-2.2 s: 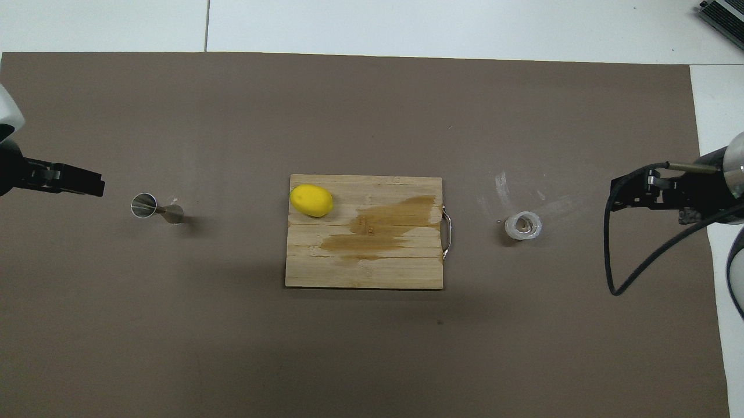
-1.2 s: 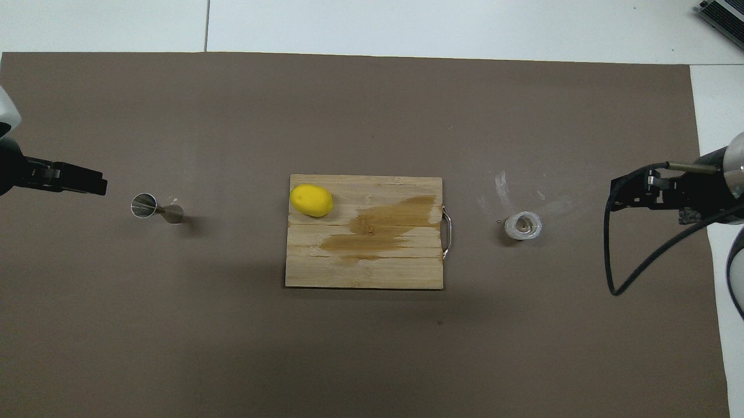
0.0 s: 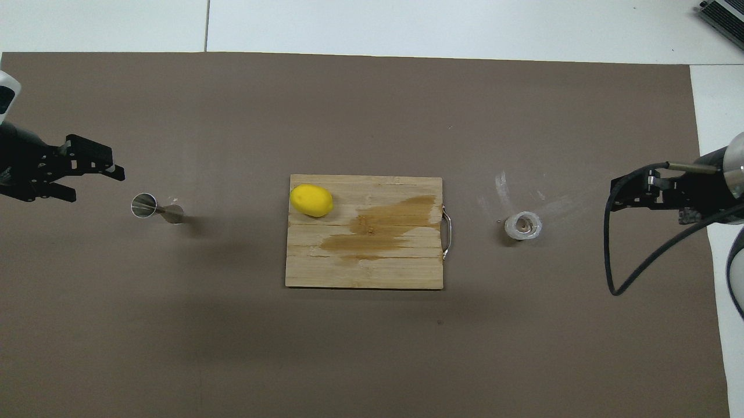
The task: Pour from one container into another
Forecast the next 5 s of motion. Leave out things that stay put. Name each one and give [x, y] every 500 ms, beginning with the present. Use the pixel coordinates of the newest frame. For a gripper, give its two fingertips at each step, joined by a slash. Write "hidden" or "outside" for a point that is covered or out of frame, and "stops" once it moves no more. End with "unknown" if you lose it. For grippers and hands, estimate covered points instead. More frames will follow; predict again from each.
robot's left gripper: [123, 175]/[78, 195] [111, 175]/[81, 212] [115, 169]/[100, 214] [138, 180]/[126, 222] [145, 186]/[136, 228] [155, 193]/[147, 233] [162, 196]/[155, 238] [163, 195]/[158, 237] [165, 198]/[161, 235] [168, 203]/[165, 229] [168, 206]/[167, 222]

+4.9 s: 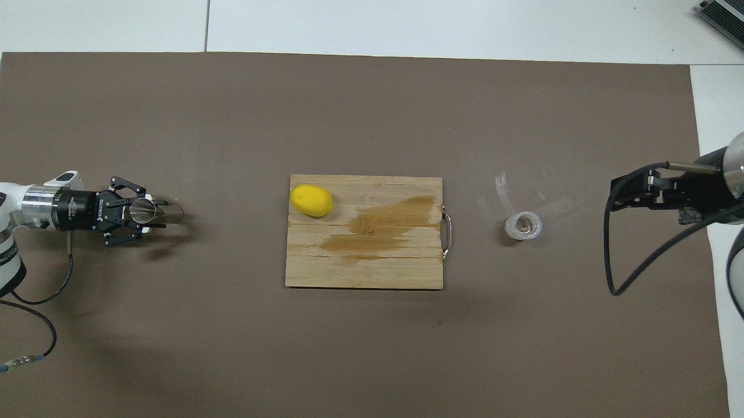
metal jigger: [155, 211] [154, 210] [155, 201] [165, 181] [202, 166] [261, 172] [310, 193] [332, 218] [345, 228] stops
robot's left gripper: [168, 205]/[166, 225] [170, 206]/[169, 220] [171, 195]/[171, 210] [175, 175]/[175, 191] [219, 154]/[219, 171] [278, 157]/[281, 173] [324, 183]/[328, 199] [343, 205]/[347, 220] [355, 214]/[360, 229] stops

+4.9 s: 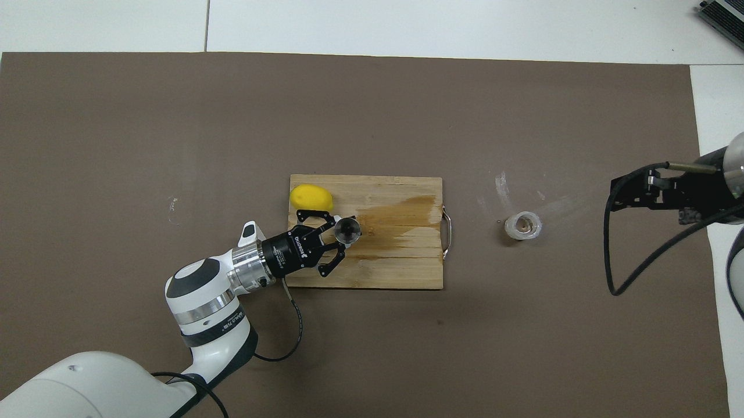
robot's left gripper: [356, 217]/[361, 230] [359, 218]/[365, 231] [363, 220]/[368, 233] [365, 221]/[371, 234] [365, 221]/[371, 237] [365, 221]/[372, 238] [358, 213]/[371, 247] [351, 205]/[368, 245] [342, 196]/[360, 237] [311, 191]/[323, 235] [289, 179]/[292, 227]
robot's right gripper: [682, 216]/[614, 204] [682, 216]/[614, 204] [682, 216]/[614, 204] [682, 216]/[614, 204] [682, 216]/[614, 204] [682, 216]/[614, 204] [682, 216]/[614, 204] [682, 216]/[614, 204] [680, 216]/[613, 205] [663, 212]/[600, 211] [644, 211]/[590, 233]

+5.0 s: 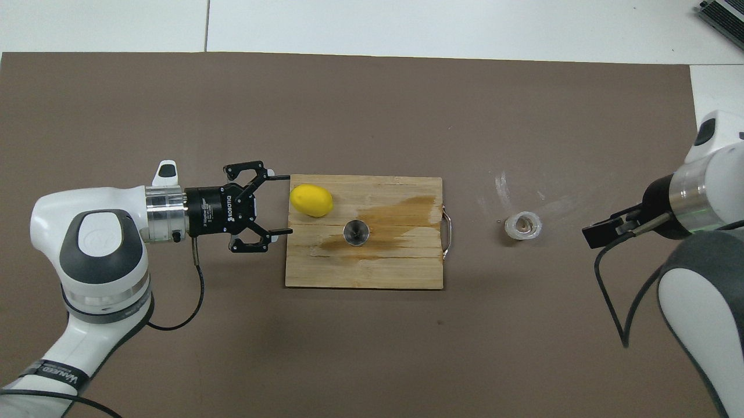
robot's left gripper: [287, 178]/[290, 226] [225, 159]/[213, 211] [173, 140]/[144, 188] [140, 141]/[93, 161] [121, 163]/[61, 159] [116, 187]/[53, 178] [129, 189]/[69, 183] [122, 189]/[61, 183] [115, 188]/[53, 183] [102, 188]/[38, 184] [91, 192]/[26, 188]
robot's right gripper: [642, 210]/[590, 234] [606, 206]/[576, 248] [561, 204]/[549, 248] [533, 204]/[529, 247] [532, 209]/[532, 250] [528, 212]/[527, 252] [520, 212]/[518, 251] [520, 216]/[518, 255] [523, 218]/[520, 257] [521, 220]/[519, 254] [517, 225]/[516, 247]

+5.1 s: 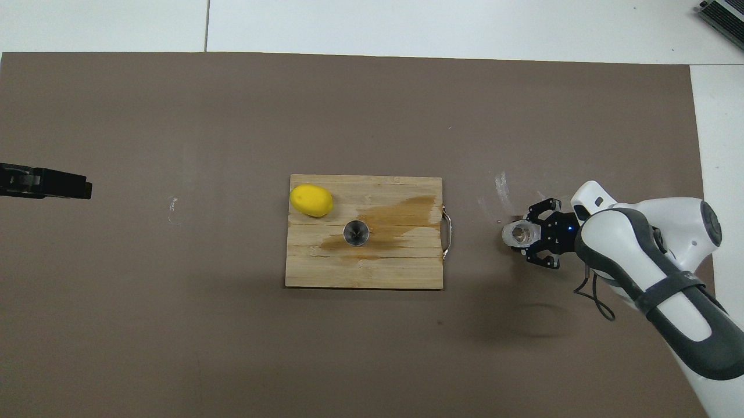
small clear cup: [520, 235] [514, 232] [502, 225] [474, 216] [448, 211] [421, 211] [398, 216] [387, 223] hidden hidden hidden
robot's right gripper: [517, 225]/[516, 247] [515, 223]/[513, 245] [499, 216]/[498, 239] [473, 206]/[470, 229] [453, 201]/[448, 225] [424, 200]/[415, 224] [409, 206]/[401, 231] [401, 211]/[394, 237] [396, 218]/[392, 244] [395, 215]/[392, 241] [392, 206]/[390, 232]

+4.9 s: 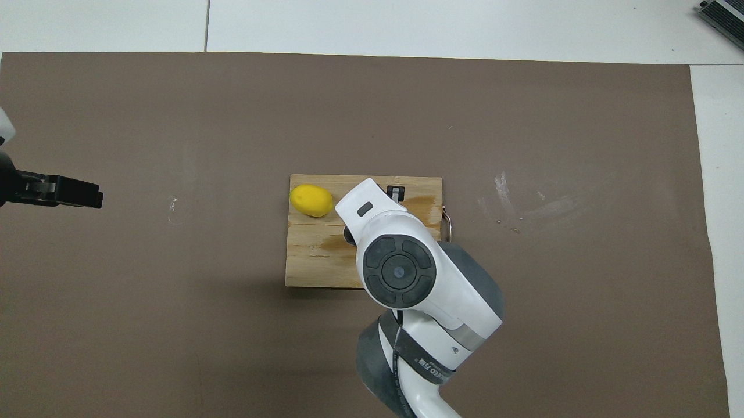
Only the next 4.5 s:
robot's left gripper: [99, 200]/[34, 195] [100, 200]/[35, 196] [101, 200]/[36, 195] [109, 199]/[45, 193] stops

